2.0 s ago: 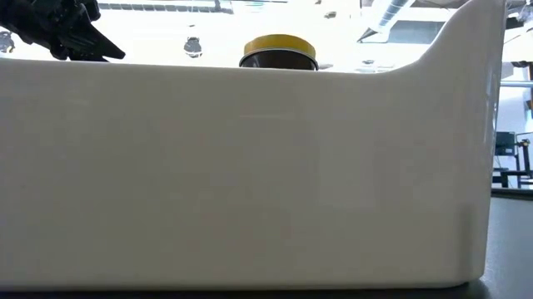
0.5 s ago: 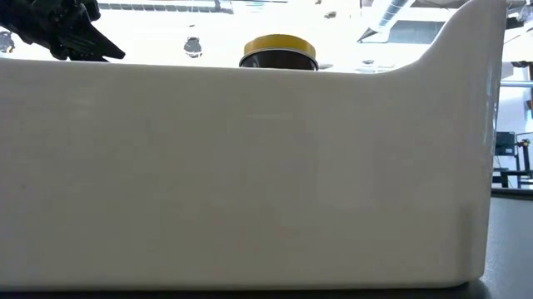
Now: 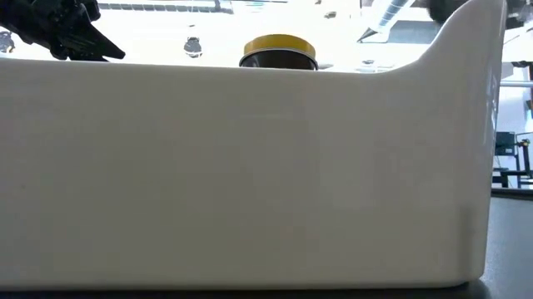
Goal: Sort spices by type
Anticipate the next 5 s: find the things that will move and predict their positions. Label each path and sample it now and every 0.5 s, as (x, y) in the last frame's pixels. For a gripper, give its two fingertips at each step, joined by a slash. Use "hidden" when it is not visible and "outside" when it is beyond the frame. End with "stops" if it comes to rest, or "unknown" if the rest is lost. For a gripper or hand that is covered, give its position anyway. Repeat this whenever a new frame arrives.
Trader Joe's crunchy chili jar: (468, 2) (415, 7) (361, 11) (319, 33) (289, 57) (281, 60) (250, 67) (242, 68) stops
left gripper: (124, 56)/(110, 63) (124, 56)/(110, 63) (124, 56)/(110, 63) (124, 56)/(110, 63) (124, 56)/(110, 63) (124, 56)/(110, 63) (124, 56)/(110, 63) (125, 56)/(111, 63) (134, 66)/(117, 72) (152, 79)/(133, 85) (162, 88)/(143, 94)
right gripper: outside outside outside outside (243, 29)/(360, 62) (227, 15)/(367, 61) (211, 2)/(358, 19) outside (427, 54)/(450, 71) (432, 78)/(450, 88) (424, 88)/(440, 94)

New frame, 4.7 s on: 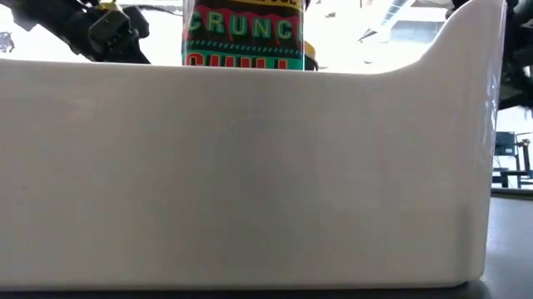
left gripper: (160, 84)/(140, 90) (164, 91)/(145, 97) (161, 85)/(143, 91) (148, 80)/(130, 87) (149, 63)/(133, 72) (136, 67)/(117, 74) (126, 71)/(105, 76) stops
right gripper: (435, 90)/(450, 96) (417, 86)/(433, 93) (392, 84)/(408, 91) (372, 77)/(389, 83) (372, 76)/(390, 83) (389, 82)/(407, 88) (410, 87)/(428, 93) (442, 87)/(458, 94) (449, 84)/(466, 91) stops

